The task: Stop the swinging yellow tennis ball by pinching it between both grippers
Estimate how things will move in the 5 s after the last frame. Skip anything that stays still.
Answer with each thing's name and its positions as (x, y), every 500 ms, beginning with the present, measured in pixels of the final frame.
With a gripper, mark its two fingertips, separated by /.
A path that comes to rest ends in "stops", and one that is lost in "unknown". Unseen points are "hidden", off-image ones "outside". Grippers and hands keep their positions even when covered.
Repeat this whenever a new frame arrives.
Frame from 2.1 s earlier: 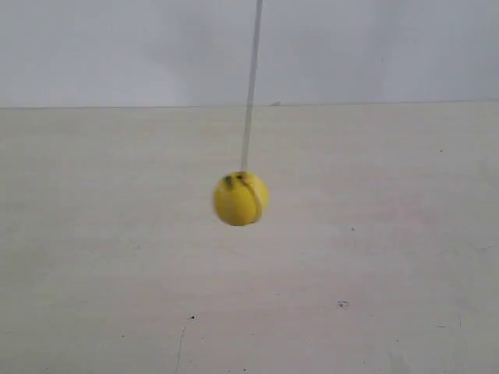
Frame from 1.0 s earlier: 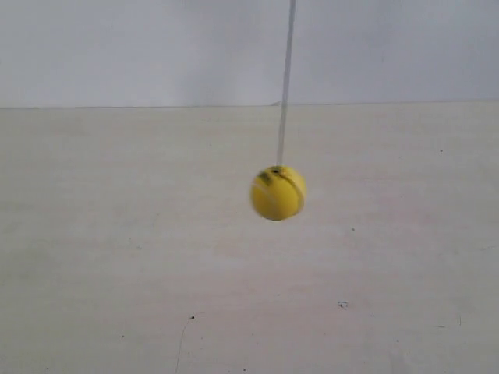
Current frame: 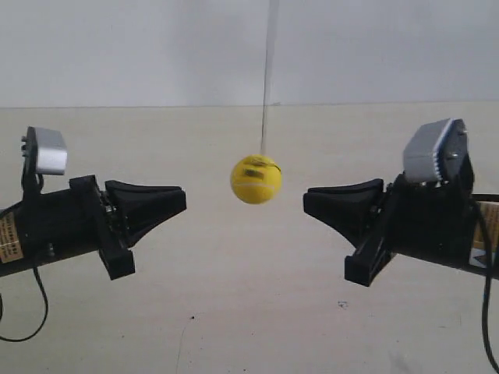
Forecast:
yellow tennis ball: (256, 179) (238, 185) (268, 219) (281, 231) (262, 225) (259, 207) (253, 205) (251, 205) (253, 210) stops
robot's left gripper: (182, 196)/(184, 198) (186, 180)/(187, 182) (196, 202)/(198, 205) (232, 227)/(233, 230) (232, 229)/(234, 232) (213, 220)/(215, 223) (212, 214)/(213, 217) (210, 197)/(211, 200) (228, 205)/(230, 208) stops
robot's right gripper: (306, 200)/(306, 200) (293, 188)/(293, 188) (290, 193)/(290, 193) (286, 207)/(286, 207) (283, 219)/(283, 219) (283, 220)/(283, 220) (278, 217)/(278, 217) stops

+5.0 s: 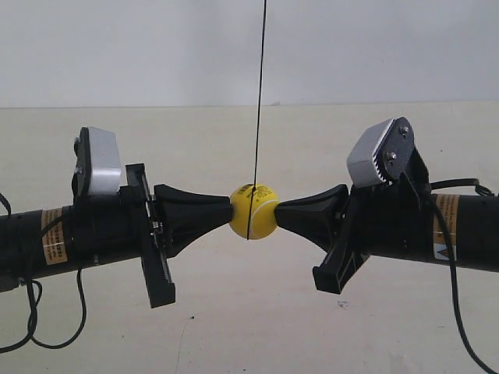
yellow tennis ball: (254, 211) (253, 219) (255, 230) (269, 253) (276, 251) (259, 233) (254, 237) (254, 237) (254, 237) (256, 242) (264, 260)
robot's left gripper: (231, 207)/(232, 210) (231, 208)/(233, 211) (223, 204)/(225, 207) (223, 219)/(224, 222) (227, 230)/(228, 233) (227, 229)/(228, 232) (227, 230)/(228, 233) (227, 230)/(228, 233) (227, 230)/(228, 233) (227, 230)/(228, 233) (204, 210)/(205, 213)
robot's right gripper: (278, 215)/(278, 215) (278, 216)/(278, 216) (279, 217)/(279, 217) (279, 218)/(279, 218) (292, 225)/(292, 225) (286, 226)/(286, 226) (282, 225)/(282, 225) (282, 225)/(282, 225) (282, 225)/(282, 225) (283, 227)/(283, 227) (326, 195)/(326, 195)

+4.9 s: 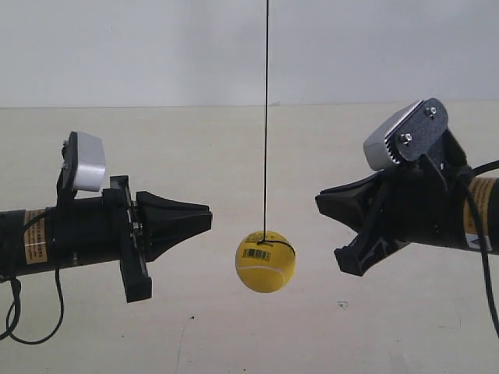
yellow tennis ball: (265, 262) (262, 252) (258, 242) (272, 276) (267, 265) (262, 255) (271, 277) (264, 256) (281, 287) (266, 259) (281, 289)
robot's left gripper: (211, 216)/(212, 218) (189, 197)/(190, 199) (73, 158)/(76, 160) outside outside outside outside outside outside outside outside
robot's right gripper: (320, 202)/(320, 202) (342, 173)/(342, 173) (409, 132)/(409, 132) outside outside stops

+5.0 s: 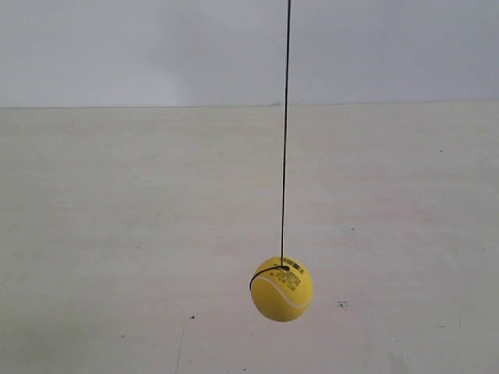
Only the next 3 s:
yellow tennis ball: (281, 289) (270, 284) (272, 277) (282, 302) (270, 296) (277, 294) (268, 296)

